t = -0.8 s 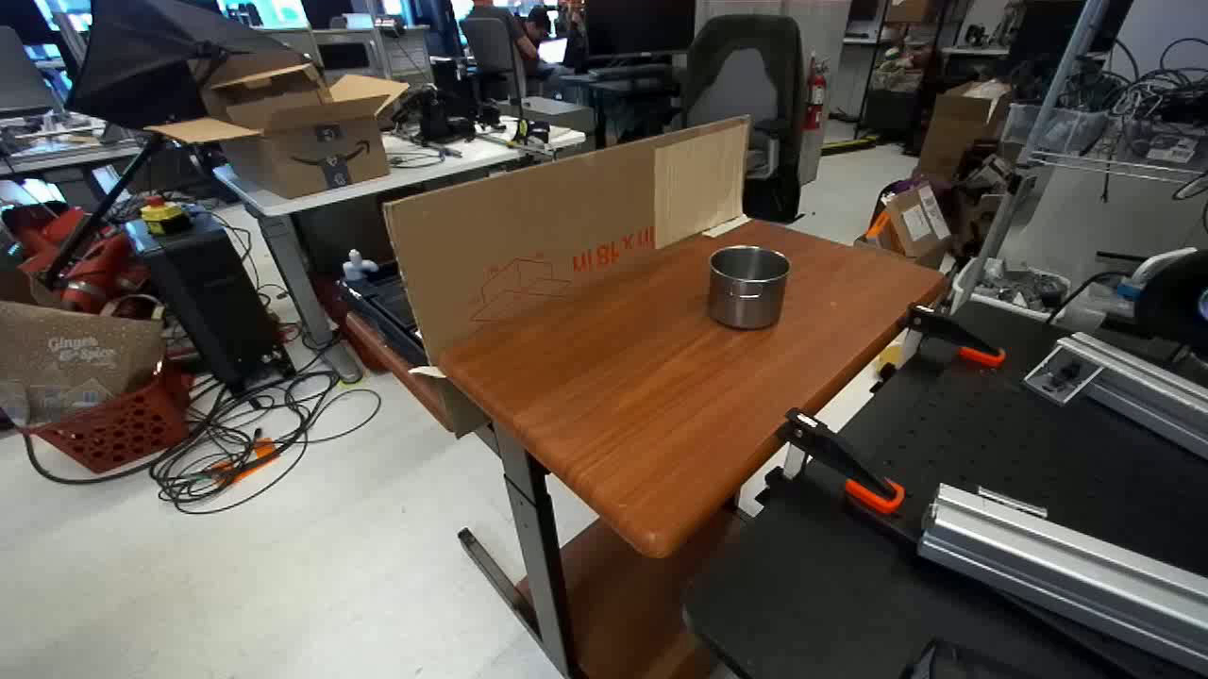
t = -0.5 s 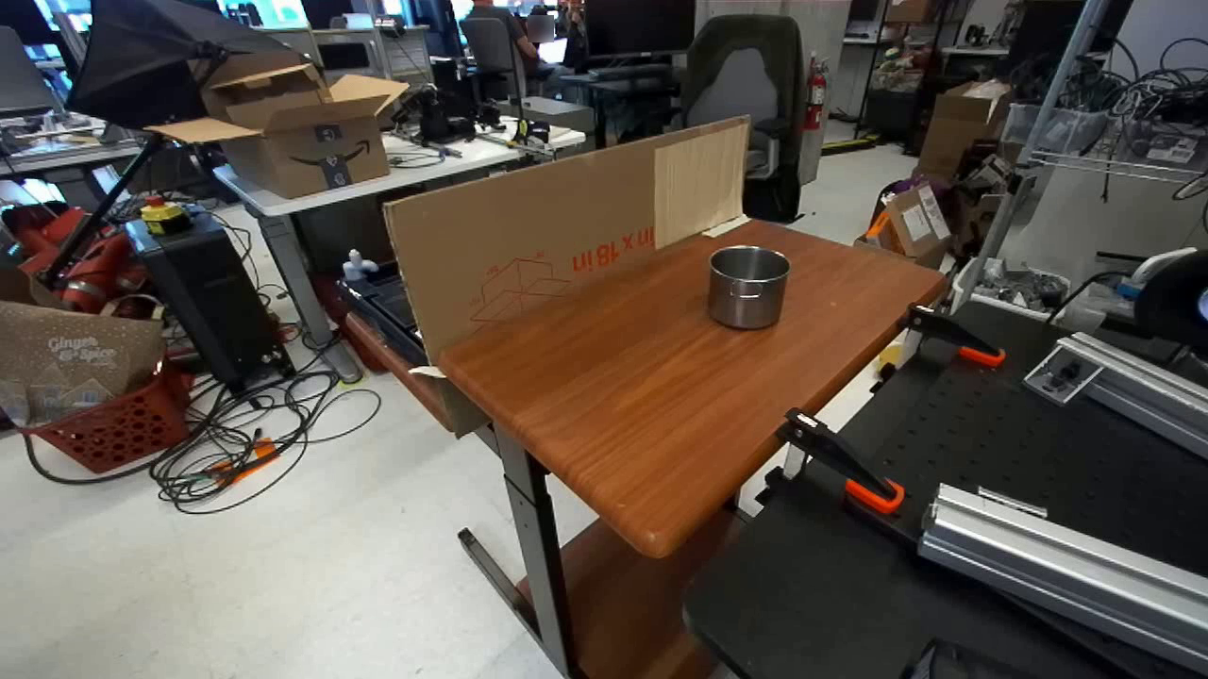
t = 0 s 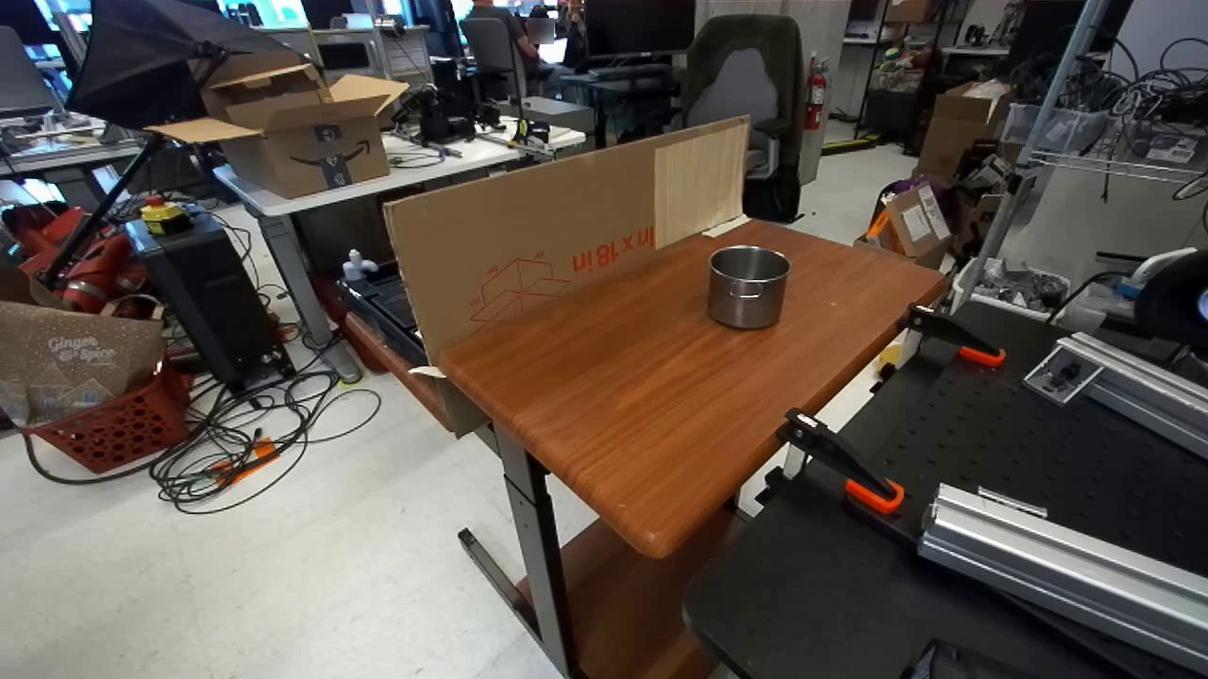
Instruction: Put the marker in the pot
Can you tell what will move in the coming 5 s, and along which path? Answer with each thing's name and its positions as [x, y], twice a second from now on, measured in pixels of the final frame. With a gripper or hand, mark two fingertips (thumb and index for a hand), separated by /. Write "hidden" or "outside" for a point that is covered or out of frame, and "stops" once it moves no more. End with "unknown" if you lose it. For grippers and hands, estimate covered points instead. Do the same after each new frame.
hand holding controller on the right: outside outside outside [1155, 72]/[1124, 99] [1128, 126]/[1101, 151] [1106, 180]/[1083, 198] [1079, 215]/[1056, 227] [1050, 233]/[1027, 242] [1044, 241]/[1021, 253] [1051, 233]/[1028, 245] [1081, 196]/[1052, 206]
gripper: outside outside outside outside [866, 81]/[791, 72] [841, 155]/[772, 145] [834, 221]/[770, 212] [819, 235]/[758, 226] [794, 247]/[737, 239] [770, 259]/[743, 255] [756, 248]/[745, 246]

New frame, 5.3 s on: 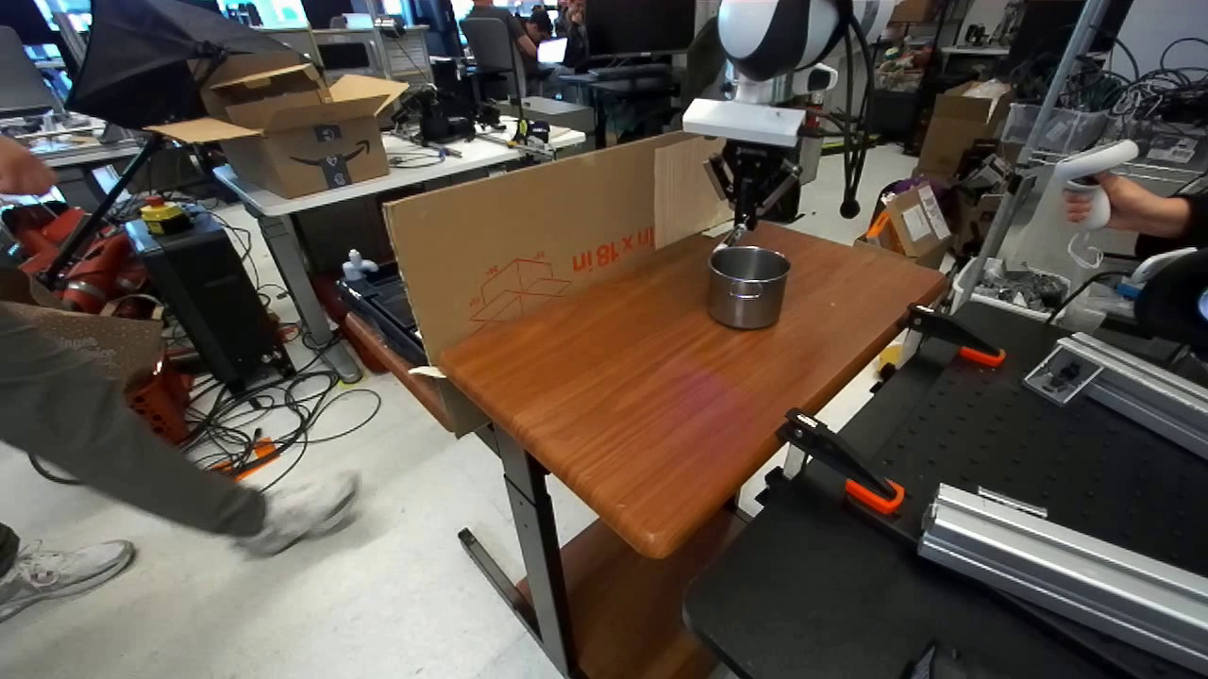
black and white marker: [736, 234] [745, 190] [751, 164] [753, 185] [755, 214] [758, 239] [764, 248] [768, 242] [757, 247] [748, 254] [744, 265]
hand holding controller on the right: [1097, 175]/[1064, 185] [1143, 145]/[1109, 157] [1172, 135]/[1140, 145] [1184, 149]/[1156, 151] [1194, 166]/[1170, 161] [1200, 182]/[1179, 169] [1189, 194]/[1168, 176] [1185, 201]/[1165, 179] [1170, 206]/[1150, 189] [1161, 207]/[1141, 190] [1164, 196]/[1142, 179]
hand of passerby on the left: [55, 179]/[40, 192] [381, 128]/[362, 141] [600, 85]/[585, 96] outside outside outside [834, 94]/[821, 102] [883, 82]/[872, 90] outside outside outside
gripper: [752, 228]/[740, 226] [758, 172]/[745, 171] [759, 132]/[746, 133] [741, 139]/[726, 142] [736, 178]/[721, 181] [754, 201]/[740, 205] [757, 207]/[742, 211] [761, 199]/[747, 203] [751, 205]/[737, 208] [751, 222]/[731, 226] [767, 213]/[709, 224]

